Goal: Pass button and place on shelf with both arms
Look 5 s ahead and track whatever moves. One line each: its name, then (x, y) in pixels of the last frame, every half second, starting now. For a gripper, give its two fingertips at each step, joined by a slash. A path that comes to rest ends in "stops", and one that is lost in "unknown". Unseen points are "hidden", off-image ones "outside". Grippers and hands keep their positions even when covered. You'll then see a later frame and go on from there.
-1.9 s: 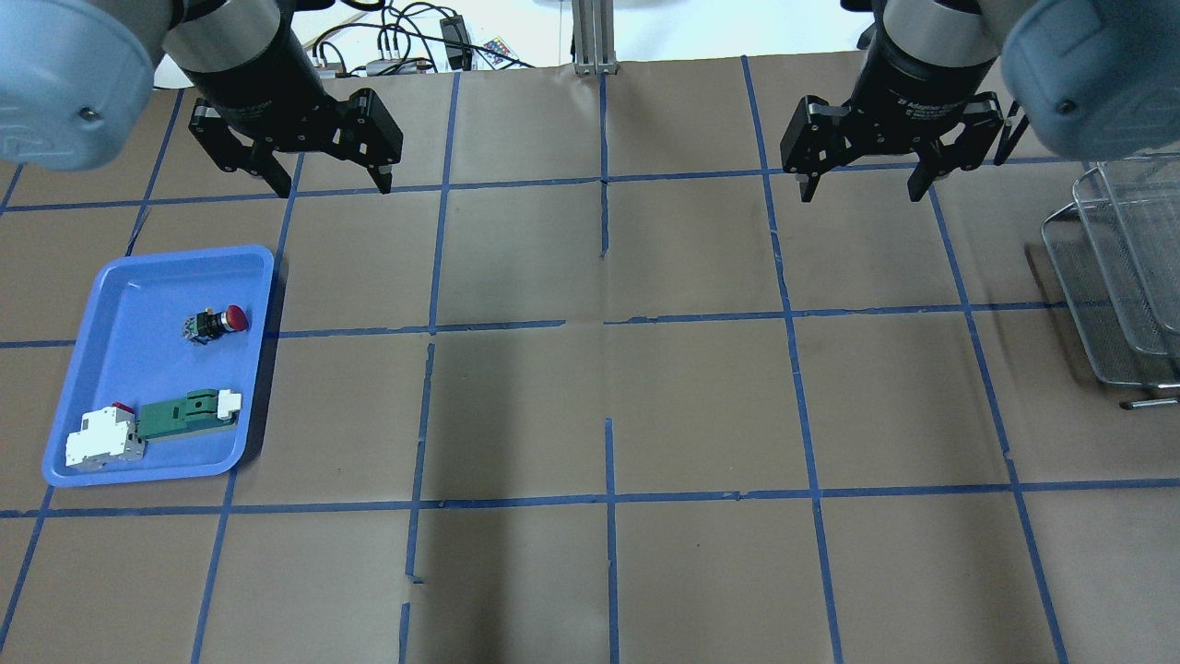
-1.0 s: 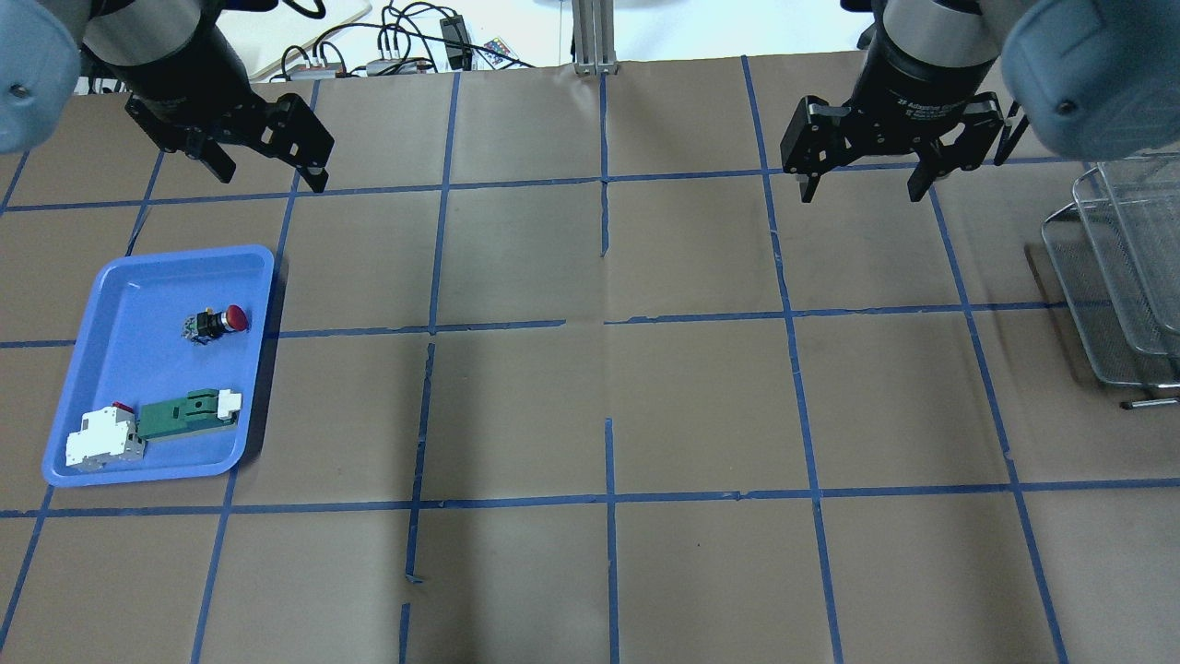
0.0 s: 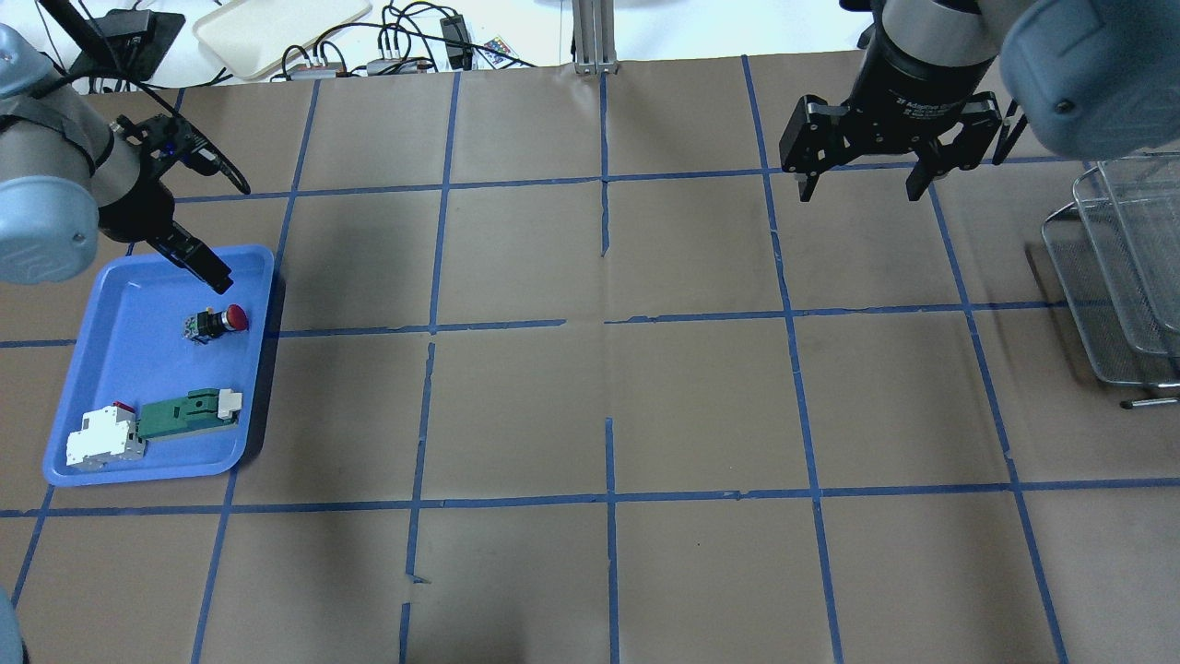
red push button: (216, 323) (216, 323) (216, 323) (216, 323) (215, 321) (227, 299) (274, 252) (390, 222) (502, 187) (571, 170) (615, 152)
robot's left gripper: (177, 254)/(227, 288) (187, 288)/(217, 331) (183, 295)/(194, 345) (192, 303)/(201, 350) (199, 314)/(204, 346) (199, 298)/(203, 320) (259, 249)/(262, 273) (377, 218)/(382, 243) (479, 194)/(488, 220) (546, 180)/(557, 206) (595, 175)/(608, 202)
robot's right gripper: (809, 194)/(908, 193) (808, 194)/(908, 193) (808, 194)/(908, 193) (808, 194)/(908, 193) (808, 194)/(908, 194) (807, 189)/(907, 189) (762, 147)/(858, 154) (736, 141)/(819, 126) (737, 116)/(795, 72) (717, 135)/(743, 68) (717, 162)/(720, 87)

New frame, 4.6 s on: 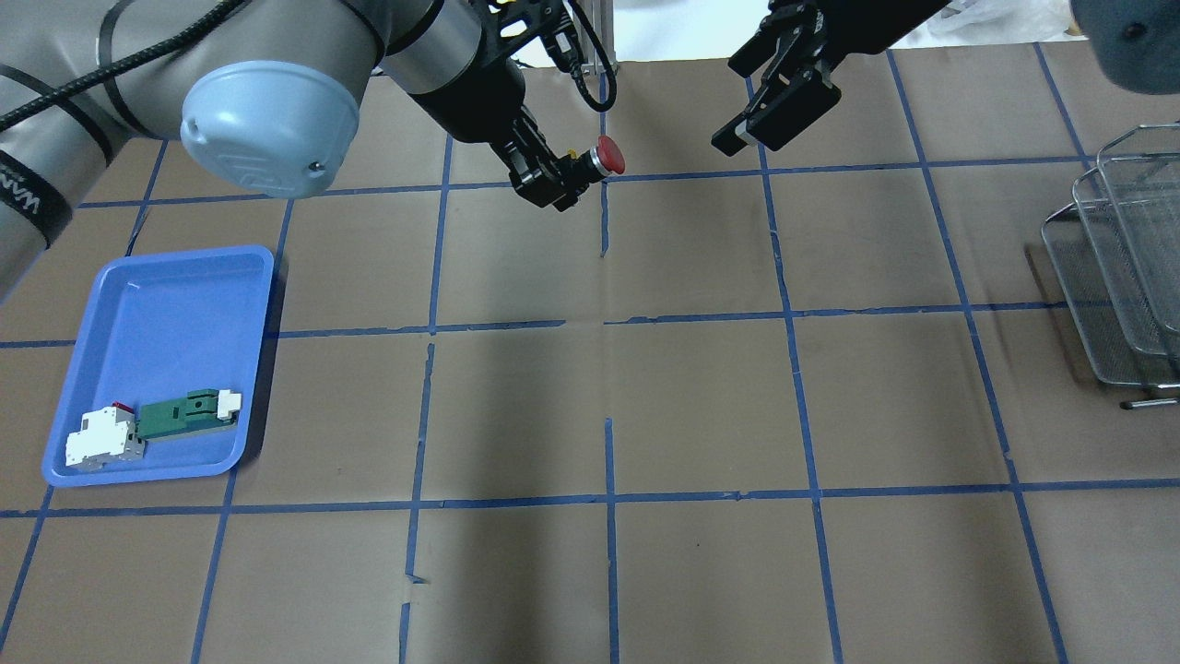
red push button: (588, 166) (627, 146) (666, 126) (686, 114) (689, 111) (693, 115) (693, 114) (693, 107) (742, 110) (848, 112) hidden
robot's left gripper: (559, 177)/(570, 203) (611, 171)/(624, 199) (642, 140)/(655, 169) (652, 128)/(665, 157) (654, 126)/(666, 156) (656, 131)/(669, 162) (658, 134)/(671, 165) (655, 130)/(669, 163) (608, 101)/(642, 174) (451, 133)/(501, 190) (326, 161)/(391, 205)
robot's right gripper: (718, 145)/(734, 74) (714, 164)/(713, 90) (714, 181)/(707, 108) (713, 176)/(706, 101) (706, 170)/(700, 93) (694, 163)/(689, 85) (688, 149)/(685, 106) (688, 136)/(686, 104) (700, 137)/(699, 105) (924, 129)/(926, 103) (1178, 159)/outside

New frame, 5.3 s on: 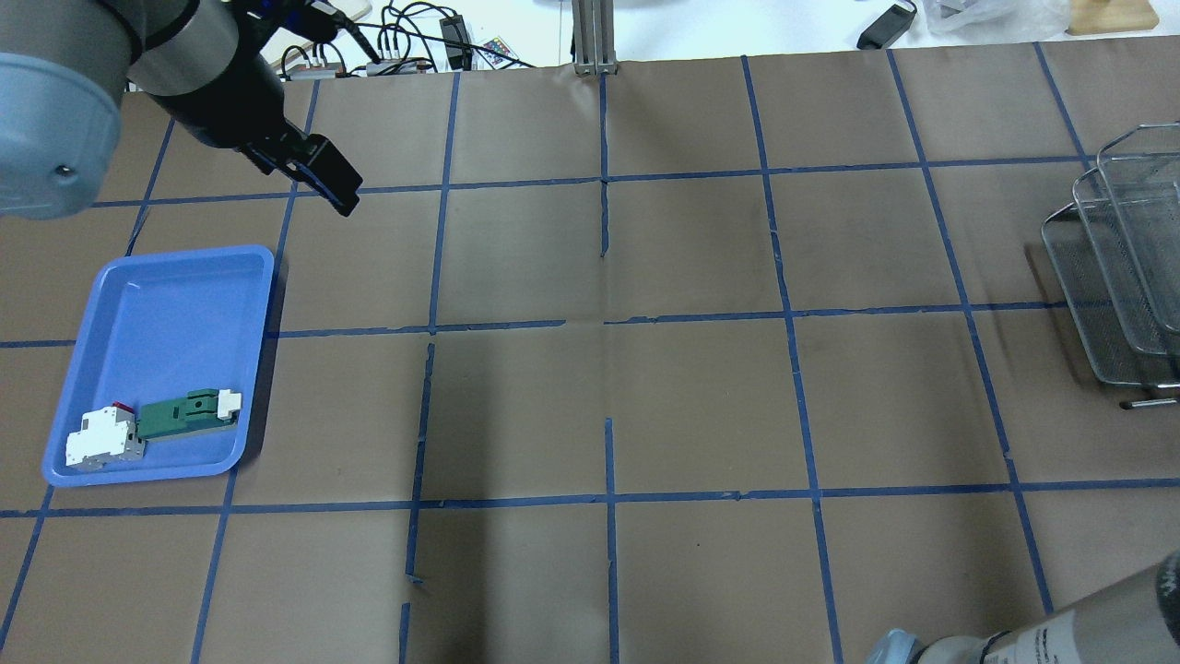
robot's left gripper: (279, 170)/(351, 207) (248, 180)/(332, 195) (261, 191)/(350, 179) (272, 195)/(361, 182) stops
robot's right gripper: outside outside outside outside outside (1114, 166)/(1144, 102) (899, 171)/(973, 124) (801, 178)/(900, 161) (827, 162)/(930, 156) stops

